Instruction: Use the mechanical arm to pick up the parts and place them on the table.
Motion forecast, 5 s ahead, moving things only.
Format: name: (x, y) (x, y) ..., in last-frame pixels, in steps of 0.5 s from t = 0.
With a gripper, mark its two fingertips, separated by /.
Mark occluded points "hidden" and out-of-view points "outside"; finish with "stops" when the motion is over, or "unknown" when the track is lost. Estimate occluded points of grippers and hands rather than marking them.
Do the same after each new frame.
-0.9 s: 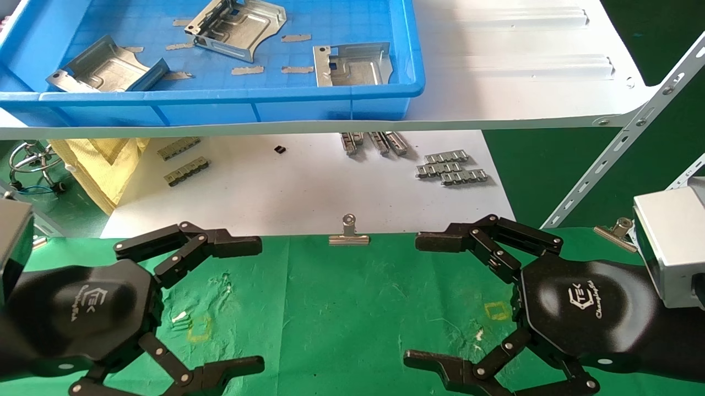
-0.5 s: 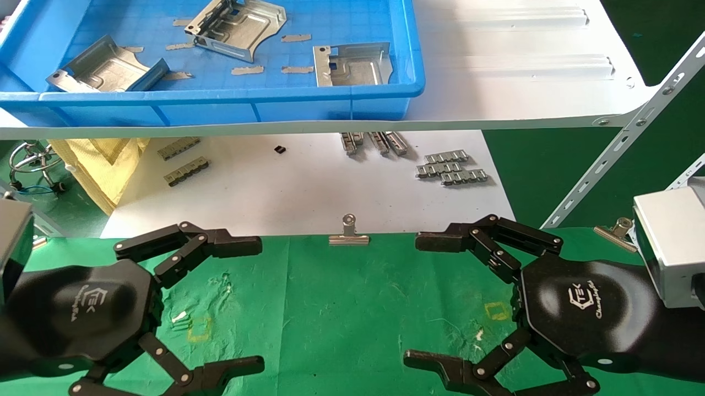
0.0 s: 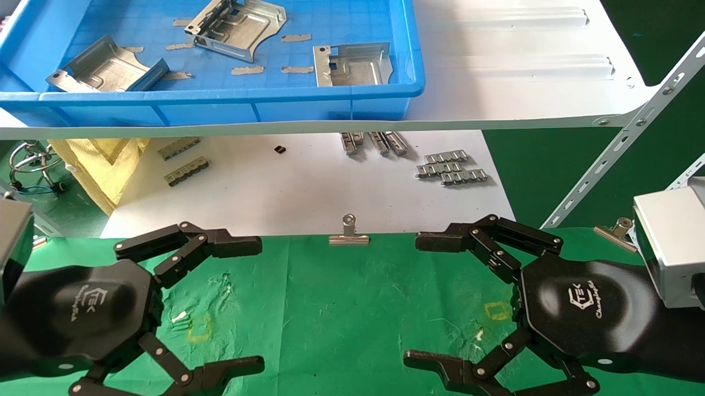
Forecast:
stamped metal bracket: (236, 27) (236, 27) (236, 27) (236, 27) (236, 27) (236, 27) (236, 27) (236, 27) (236, 27) (236, 27) (226, 6)
robot's left gripper: (259, 352)/(258, 255) (259, 352)/(258, 255) (259, 352)/(258, 255) (259, 352)/(258, 255) (259, 351)/(258, 254) (271, 215)/(257, 140) (261, 14)/outside (245, 18)/outside (234, 7)/outside (225, 8)/outside outside
robot's right gripper: (449, 343)/(449, 252) (448, 342)/(448, 252) (442, 333)/(443, 258) (433, 312)/(434, 272) (430, 296)/(430, 286) (430, 293)/(430, 289) (430, 293)/(430, 289) (430, 294)/(430, 288) (431, 303)/(431, 279) (437, 324)/(439, 263) (446, 340)/(447, 254)

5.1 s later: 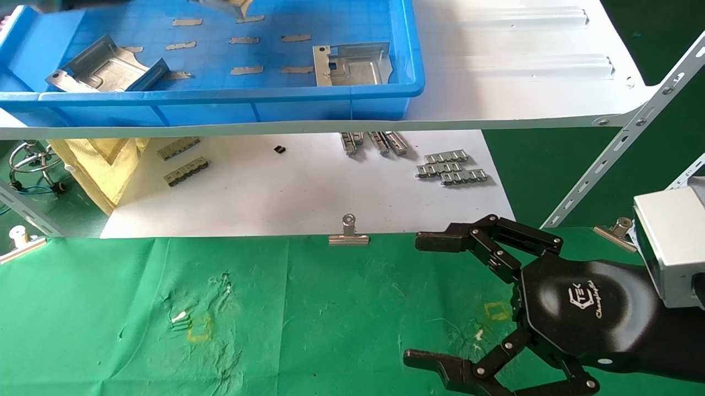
stamped metal bracket: (224, 1) (215, 102) (207, 203) (198, 304) (197, 311) (196, 319) stops
robot's left gripper: outside outside (240, 115)/(239, 104) (218, 267)/(219, 258) (211, 295)/(213, 287) (214, 282)/(216, 268) (216, 259)/(210, 227) (226, 265)/(216, 219) (242, 268)/(231, 214) (252, 279)/(242, 216) (257, 316)/(252, 235)

